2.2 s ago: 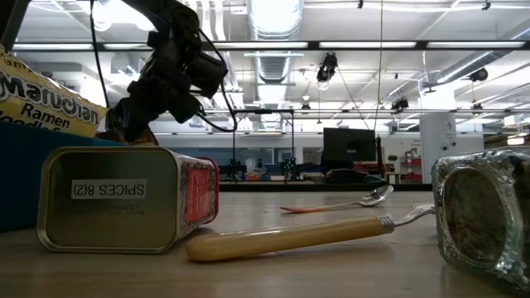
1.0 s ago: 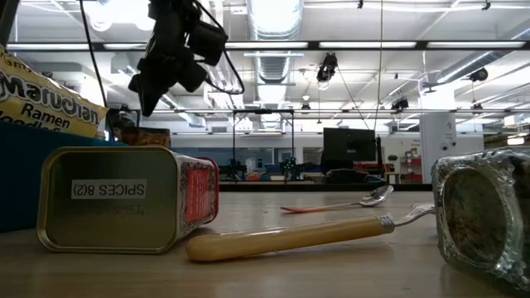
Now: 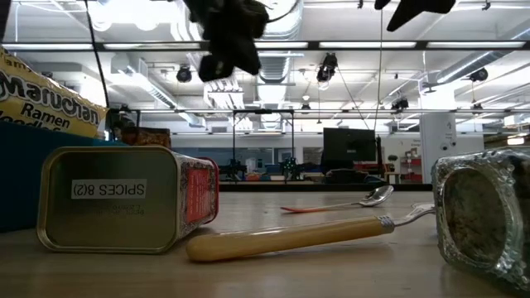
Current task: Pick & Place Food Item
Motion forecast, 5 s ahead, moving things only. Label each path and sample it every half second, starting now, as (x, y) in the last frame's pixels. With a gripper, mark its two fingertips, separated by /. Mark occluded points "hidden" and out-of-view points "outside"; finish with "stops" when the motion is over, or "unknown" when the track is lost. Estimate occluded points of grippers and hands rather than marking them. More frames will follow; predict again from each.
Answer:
robot's left gripper: (255, 73)/(257, 69) (274, 107)/(281, 93) (223, 84)/(231, 67) (206, 71)/(212, 54) (187, 90)/(193, 76) (187, 86)/(193, 70) stops
robot's right gripper: (378, 8)/(389, 28) (398, 41)/(408, 57) (399, 83)/(384, 103) (372, 155)/(349, 158) (356, 182)/(346, 182) (353, 187)/(345, 186) (355, 187)/(346, 187) (355, 184)/(341, 184) (370, 199)/(346, 193) (365, 216)/(357, 214) (356, 218)/(355, 218)

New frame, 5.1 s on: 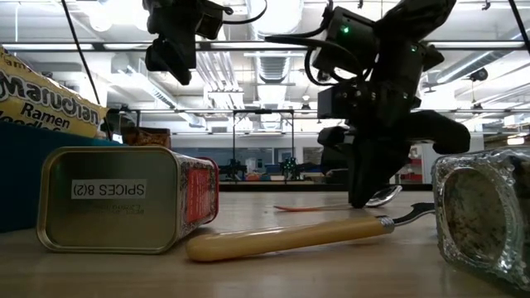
red-handled spoon: (348, 202) (342, 141) (321, 92) (310, 73) (306, 65) (303, 66) (289, 69) (260, 76) (183, 102) (147, 130) hidden
robot's left gripper: (185, 84)/(191, 68) (193, 81)/(204, 65) (250, 65)/(265, 43) (264, 63)/(278, 41) (264, 64)/(278, 42) (269, 56)/(273, 50) (271, 47)/(272, 47) (237, 55)/(237, 54) (168, 90)/(168, 89) (143, 127)/(144, 126) (140, 144)/(141, 144)
robot's right gripper: (355, 216)/(354, 215) (347, 153)/(347, 153) (319, 95)/(319, 95) (310, 77)/(310, 77) (306, 69)/(306, 69) (306, 70)/(306, 70) (304, 68)/(304, 68) (293, 46)/(299, 55) (294, 36)/(303, 49) stops

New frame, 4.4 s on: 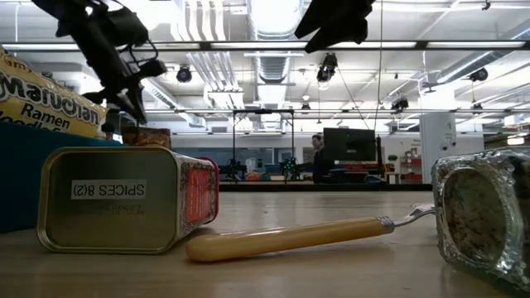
robot's left gripper: (146, 122)/(146, 122) (139, 141)/(140, 141) (140, 151)/(141, 151) (136, 153)/(137, 153) (135, 153)/(136, 152) (134, 161)/(135, 161) (123, 163)/(123, 163) (140, 161)/(141, 161) (141, 173)/(142, 173) (135, 179)/(136, 179) (130, 180)/(131, 180)

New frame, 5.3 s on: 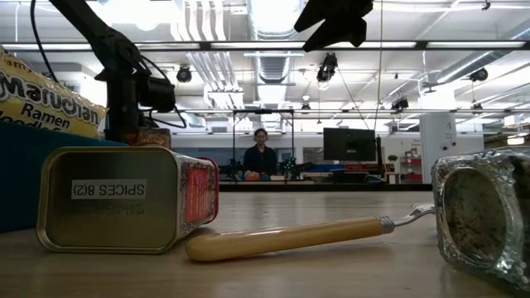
robot's left gripper: (123, 180)/(129, 180) (125, 173)/(142, 172) (143, 142)/(159, 138) (189, 112)/(201, 99) (201, 105)/(211, 90) (198, 107)/(208, 91) (197, 107)/(207, 91) (184, 113)/(193, 99) stops
robot's right gripper: (296, 31)/(304, 50) (296, 31)/(304, 50) (345, 67)/(365, 86) (444, 77)/(473, 96) outside/(504, 72) outside/(503, 90) outside/(488, 84) outside/(493, 170) outside/(527, 209) outside outside

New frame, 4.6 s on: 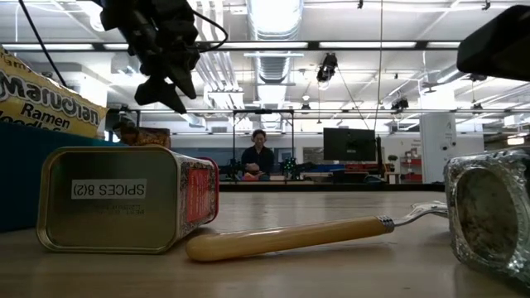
glass seasoning jar: (499, 215) (489, 213) (480, 211) (470, 209) (460, 206) (435, 52) (359, 5) (316, 1) hidden hidden hidden
robot's left gripper: (184, 113)/(193, 98) (184, 113)/(193, 97) (184, 113)/(193, 97) (184, 112)/(193, 97) (184, 113)/(192, 97) (180, 114)/(189, 99) (214, 74)/(221, 52) (228, 41)/(229, 11) outside outside outside
robot's right gripper: outside outside outside/(469, 199) (510, 235)/(425, 214) (487, 260)/(426, 239) (441, 129)/(405, 149) outside outside outside outside outside

